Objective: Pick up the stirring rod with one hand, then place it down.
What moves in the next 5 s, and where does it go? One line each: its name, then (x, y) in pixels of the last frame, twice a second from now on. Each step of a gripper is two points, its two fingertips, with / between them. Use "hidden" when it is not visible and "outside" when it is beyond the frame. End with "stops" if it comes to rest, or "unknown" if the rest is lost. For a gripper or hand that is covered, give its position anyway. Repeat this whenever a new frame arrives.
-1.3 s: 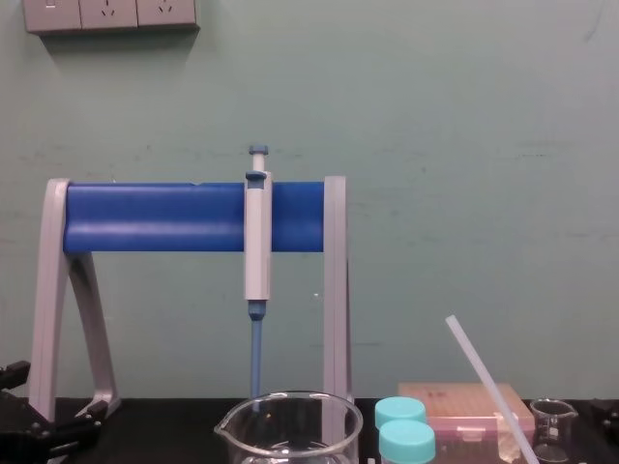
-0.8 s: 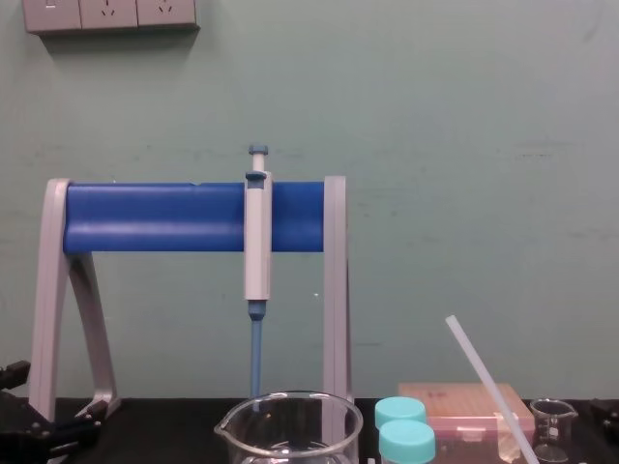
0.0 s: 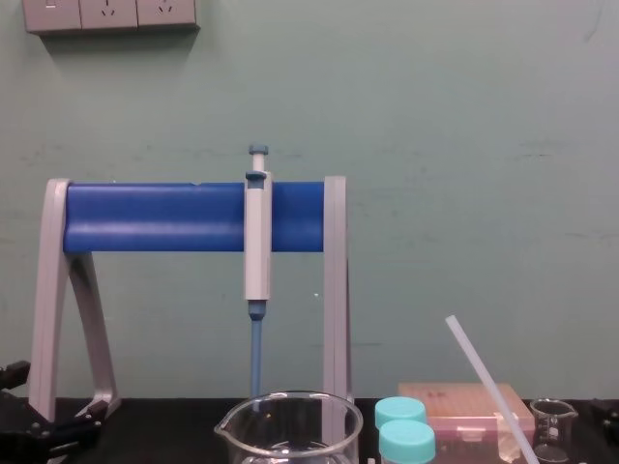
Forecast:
right black gripper: (593, 409)/(617, 365) (593, 409)/(617, 365) (593, 409)/(617, 365) (593, 409)/(617, 365) (589, 384)/(617, 335) (551, 366)/(605, 311) (504, 371)/(570, 315) (465, 381)/(528, 326) (455, 386)/(515, 339) (450, 391)/(508, 347) (454, 389)/(502, 352)

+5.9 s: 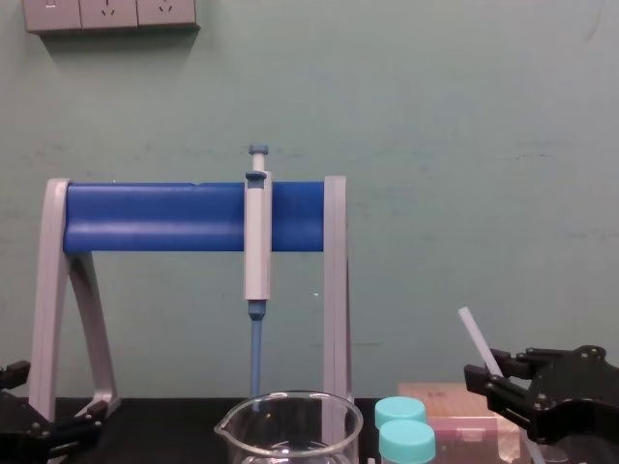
white translucent stirring rod: (523, 425) (524, 427) (524, 427) (531, 379) (545, 287) (578, 274) (586, 280) stops
right black gripper: (469, 377)/(488, 361) (478, 373)/(486, 365) (478, 373)/(486, 365) (487, 317)/(497, 309) (509, 220)/(521, 213) (545, 208)/(560, 200) (554, 213)/(570, 206) stops

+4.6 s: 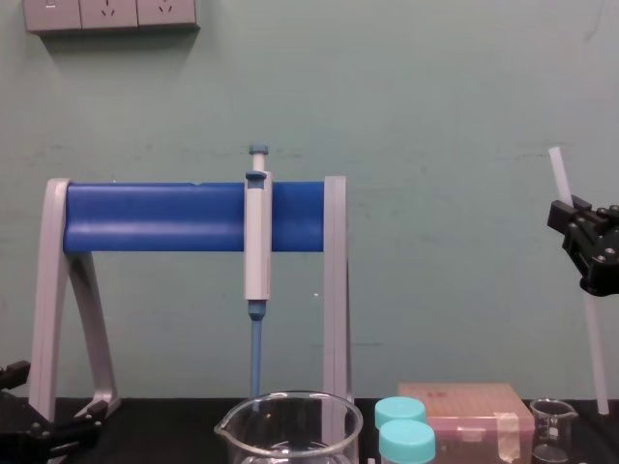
white translucent stirring rod: (586, 280) (586, 280) (586, 280) (586, 280) (586, 280) (586, 280) (587, 281) (574, 291) (540, 316) (526, 330) (527, 339)
right black gripper: (553, 213)/(569, 206) (553, 213)/(569, 206) (553, 213)/(569, 206) (553, 213)/(569, 206) (553, 213)/(569, 206) (553, 213)/(569, 206) (554, 213)/(569, 206) (539, 222)/(555, 214) (504, 245)/(518, 237) (489, 259)/(503, 251) (488, 267)/(503, 259)

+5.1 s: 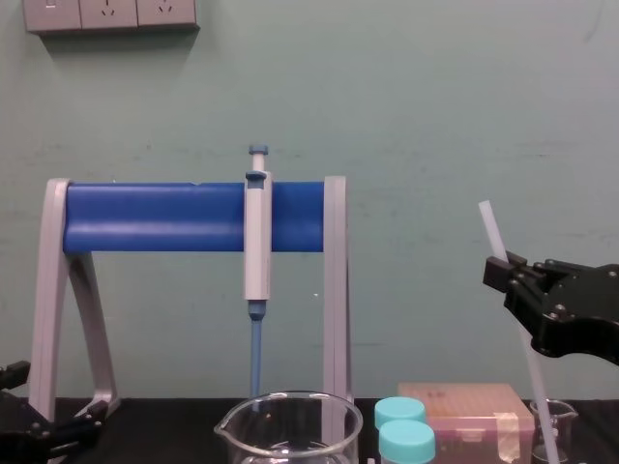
white translucent stirring rod: (527, 340) (529, 355) (519, 377) (516, 397) (518, 401) (519, 405) (518, 408) (517, 424) (516, 430) stops
right black gripper: (488, 269)/(503, 261) (489, 285)/(503, 277) (483, 309)/(495, 302) (477, 332)/(489, 324) (478, 337)/(490, 329) (478, 343)/(490, 335) (478, 346)/(489, 338) (459, 353)/(496, 331) (459, 334)/(512, 305) (471, 299)/(535, 267) (520, 268)/(593, 240)

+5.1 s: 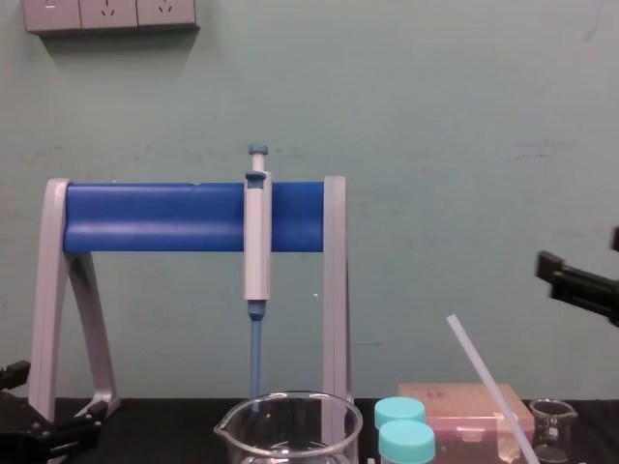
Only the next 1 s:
right black gripper: (541, 264)/(615, 239) (585, 359)/(617, 327) (585, 367)/(617, 334)

